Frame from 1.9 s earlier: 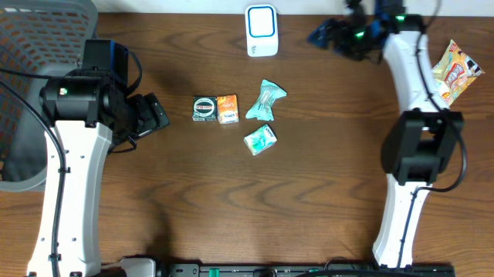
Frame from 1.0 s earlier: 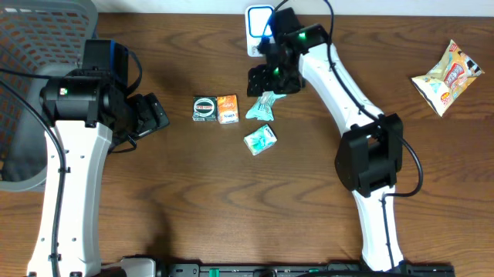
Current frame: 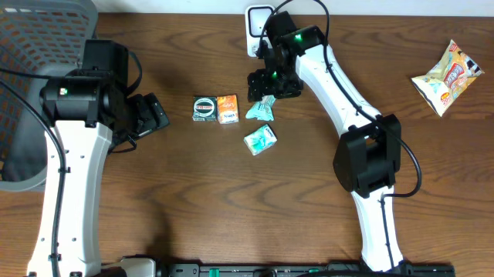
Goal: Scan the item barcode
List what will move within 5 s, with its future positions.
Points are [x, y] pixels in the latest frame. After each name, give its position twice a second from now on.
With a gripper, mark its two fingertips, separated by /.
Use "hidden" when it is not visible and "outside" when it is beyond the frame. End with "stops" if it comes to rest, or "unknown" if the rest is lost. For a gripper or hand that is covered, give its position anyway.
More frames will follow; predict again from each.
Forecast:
long teal wrapped packet: [266, 100] [266, 100] [266, 100] [266, 100] [266, 100] [264, 102] [292, 113] [299, 116] [299, 120] [309, 127] [313, 133]
robot's right gripper: [250, 99]/[275, 97] [263, 99]/[293, 94] [273, 89]/[306, 87] [287, 77]/[309, 81] [273, 86]/[273, 86] [265, 97]/[265, 97] [294, 107]/[294, 107] [307, 95]/[307, 95] [296, 120]/[296, 120] [317, 115]/[321, 114] [314, 135]/[315, 135]

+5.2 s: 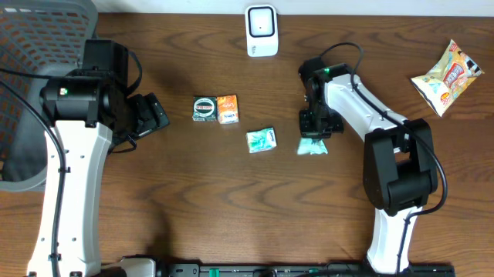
long teal wrapped packet: [313, 135] [317, 140] [318, 142] [319, 142] [319, 145] [321, 145] [321, 145] [321, 145] [321, 145] [288, 135] [288, 145]
robot's right gripper: [317, 140]/[317, 140] [323, 109]/[327, 109] [313, 125]/[316, 125] [326, 115]/[332, 115] [315, 151]/[320, 151] [323, 132]/[333, 130] [306, 148]/[322, 143] [309, 152]/[325, 147] [319, 147]/[319, 147] [288, 133]/[288, 133] [285, 141]/[285, 141]

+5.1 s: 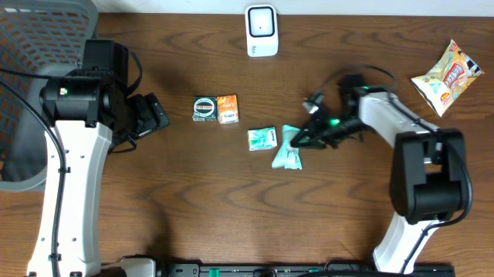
long teal wrapped packet: [289, 148] [293, 146] [293, 146] [293, 146] hidden [306, 145] [306, 145] hidden [279, 130] [292, 144] [316, 154]
robot's right gripper: [292, 144]/[292, 144] [319, 136]/[324, 138] [288, 149]/[310, 145] [276, 152]/[297, 147] [297, 158]/[318, 153] [284, 150]/[303, 140] [289, 160]/[307, 148] [305, 146]/[307, 145] [279, 133]/[279, 133] [290, 152]/[290, 152] [328, 138]/[335, 144]

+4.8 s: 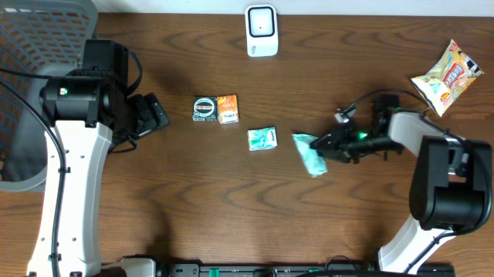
long teal wrapped packet: [310, 154] [324, 155] [333, 155] [333, 155] [312, 145] [292, 142] [317, 155] stops
robot's right gripper: [313, 146]/[318, 151] [327, 138]/[338, 141] [315, 160]/[330, 154] [326, 154]/[336, 150] [298, 142]/[298, 142] [286, 146]/[286, 146] [323, 153]/[327, 157] [349, 139]/[358, 145] [325, 159]/[330, 160] [325, 114]/[325, 114] [299, 156]/[299, 156]

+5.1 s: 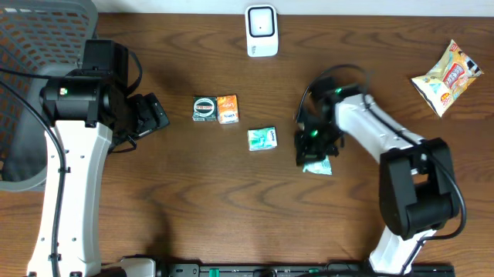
long teal wrapped packet: [316, 152] [316, 148] [320, 141] [320, 140] [315, 129] [310, 116] [294, 108] [279, 100] [275, 104] [278, 111] [279, 109]
robot's right gripper: [300, 165]/[300, 165] [328, 150]/[334, 150] [316, 123]/[347, 127] [324, 133]/[340, 139] [320, 139]/[322, 141] [309, 114]/[309, 114] [290, 96]/[291, 96] [280, 91]/[280, 90] [275, 107]/[275, 107] [277, 111]/[277, 111] [278, 112]/[278, 112]

